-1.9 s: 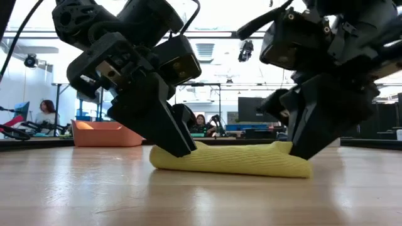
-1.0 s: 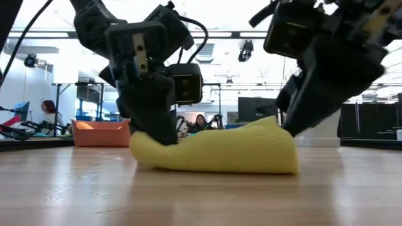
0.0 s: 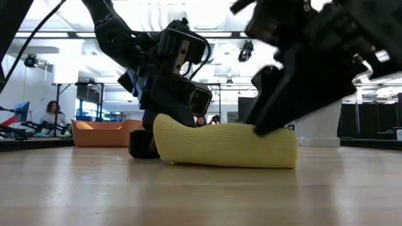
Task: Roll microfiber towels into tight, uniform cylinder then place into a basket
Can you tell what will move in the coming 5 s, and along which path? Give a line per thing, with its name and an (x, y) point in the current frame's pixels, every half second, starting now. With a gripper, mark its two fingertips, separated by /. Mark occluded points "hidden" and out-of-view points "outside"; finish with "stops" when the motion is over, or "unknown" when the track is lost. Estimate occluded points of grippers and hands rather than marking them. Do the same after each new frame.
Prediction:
yellow microfiber towel: (225, 144) (237, 147) (250, 150) (256, 144) (253, 142) (252, 144) (252, 145) (254, 144) (253, 144) (251, 144) (249, 144)
robot's left gripper: (191, 135)/(191, 135) (196, 131)/(196, 131) (186, 139)/(186, 131) (188, 84)/(179, 63) (189, 45)/(173, 29) (188, 123)/(175, 108) (204, 108)/(197, 95) (197, 128)/(180, 104) (196, 135)/(174, 109) (203, 153)/(195, 144) (226, 138)/(226, 137)
robot's right gripper: (254, 132)/(242, 133) (257, 158)/(252, 156) (290, 168)/(290, 169) (293, 133)/(293, 134) (276, 126)/(276, 127) (266, 127)/(266, 128) (267, 127)/(267, 128) (268, 128)/(268, 129) (266, 129)/(266, 130) (255, 129)/(256, 129) (257, 128)/(257, 129)

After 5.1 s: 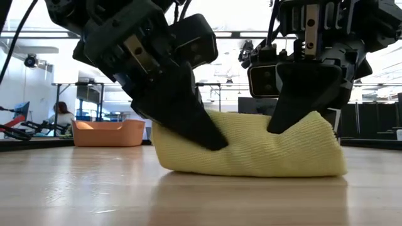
yellow microfiber towel: (249, 144) (239, 153) (240, 154) (241, 154) (241, 154) (229, 152) (222, 148) (227, 147) (231, 146) stops
robot's left gripper: (220, 145)/(220, 145) (205, 167)/(205, 167) (201, 171)/(201, 170) (202, 169)/(202, 169) (203, 167)/(203, 167) (202, 167)/(202, 167) (212, 164)/(211, 164) (213, 165)/(213, 165) (219, 161)/(219, 161) stops
robot's right gripper: (258, 129)/(258, 130) (287, 129)/(286, 136) (298, 123)/(297, 140) (310, 127)/(301, 132) (297, 174)/(296, 174) (258, 166)/(257, 166) (238, 159)/(237, 159) (260, 134)/(260, 134) (265, 78)/(260, 85) (275, 156)/(265, 154) (271, 148)/(268, 148)

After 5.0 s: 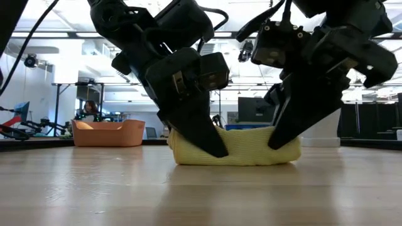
robot's left gripper: (218, 162)/(218, 161) (213, 163)/(213, 163) (194, 162)/(185, 154) (174, 120)/(164, 105) (188, 82)/(177, 67) (183, 102)/(167, 90) (196, 105)/(179, 99) (197, 112)/(184, 111) (191, 132)/(177, 136) (193, 131)/(182, 136) (187, 134)/(175, 137)
robot's right gripper: (271, 148)/(268, 148) (278, 165)/(278, 165) (283, 165)/(282, 165) (282, 163)/(282, 163) (280, 162)/(280, 163) (279, 162)/(279, 163) (279, 162)/(279, 162) (281, 161)/(281, 162) (283, 161)/(283, 162) stops

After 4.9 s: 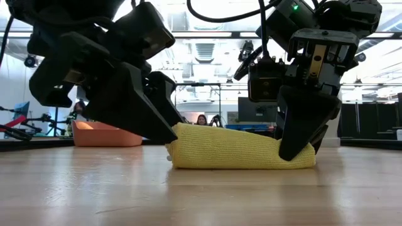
yellow microfiber towel: (240, 148) (241, 149) (238, 149) (222, 148) (217, 145) (212, 143) (209, 144) (206, 143) (207, 144) (209, 147) (210, 151)
robot's left gripper: (187, 134)/(175, 137) (193, 147)/(185, 150) (183, 153)/(183, 153) (159, 167)/(159, 167) (154, 149)/(154, 148) (159, 125)/(159, 125) (155, 124)/(155, 124) (155, 125)/(155, 125) (155, 125)/(155, 125) (155, 125)/(155, 125) (122, 140)/(115, 130)
robot's right gripper: (285, 160)/(285, 161) (285, 160)/(285, 161) (284, 159)/(284, 159) (271, 91)/(265, 103) (265, 63)/(247, 69) (226, 131)/(213, 126) (223, 139)/(208, 131) (232, 163)/(209, 151) (218, 135)/(204, 128) (219, 159)/(210, 153) (222, 156)/(221, 157)

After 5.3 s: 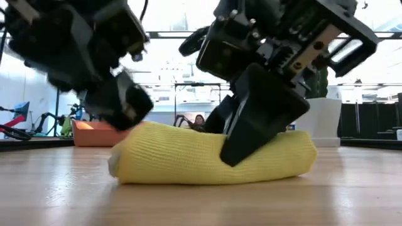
yellow microfiber towel: (213, 155) (189, 143) (186, 146) (186, 145) (192, 144) (199, 145) (199, 147) (193, 147) (183, 147) (177, 149) (172, 152)
robot's left gripper: (114, 109)/(89, 84) (132, 74)/(103, 62) (128, 136)/(94, 131) (135, 123)/(104, 126) (137, 142)/(107, 153) (144, 127)/(117, 137) (148, 162)/(120, 173) (131, 169)/(121, 171) (125, 162)/(123, 161) (137, 142)/(136, 141) (125, 137)/(123, 136)
robot's right gripper: (225, 168)/(224, 169) (181, 132)/(181, 133) (177, 135)/(177, 135) (176, 133)/(176, 134) (173, 131)/(173, 131) (173, 132)/(173, 132) (175, 139)/(174, 148) (206, 126)/(201, 147) (197, 82)/(175, 95) (184, 151)/(173, 135) (167, 171)/(162, 160)

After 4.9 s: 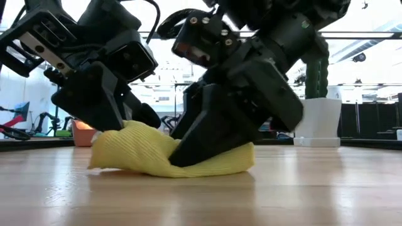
yellow microfiber towel: (173, 153) (162, 152) (147, 138) (135, 84) (140, 76) (135, 75) (140, 60) (156, 28) (171, 2) (179, 1) (181, 3)
robot's left gripper: (126, 137)/(125, 136) (120, 141)/(119, 140) (84, 146)/(67, 137) (95, 39)/(80, 16) (84, 31)/(77, 16) (79, 37)/(76, 28) (75, 47)/(79, 34) (120, 33)/(125, 20) (152, 14)/outside (174, 11)/outside (183, 15)/outside
robot's right gripper: (169, 170)/(164, 157) (161, 165)/(160, 165) (161, 168)/(161, 169) (135, 87)/(136, 88) (141, 76)/(141, 76) (136, 85)/(137, 85) (135, 56)/(136, 57) (159, 31)/(159, 31) outside (181, 5)/(181, 5) (183, 16)/(183, 16)

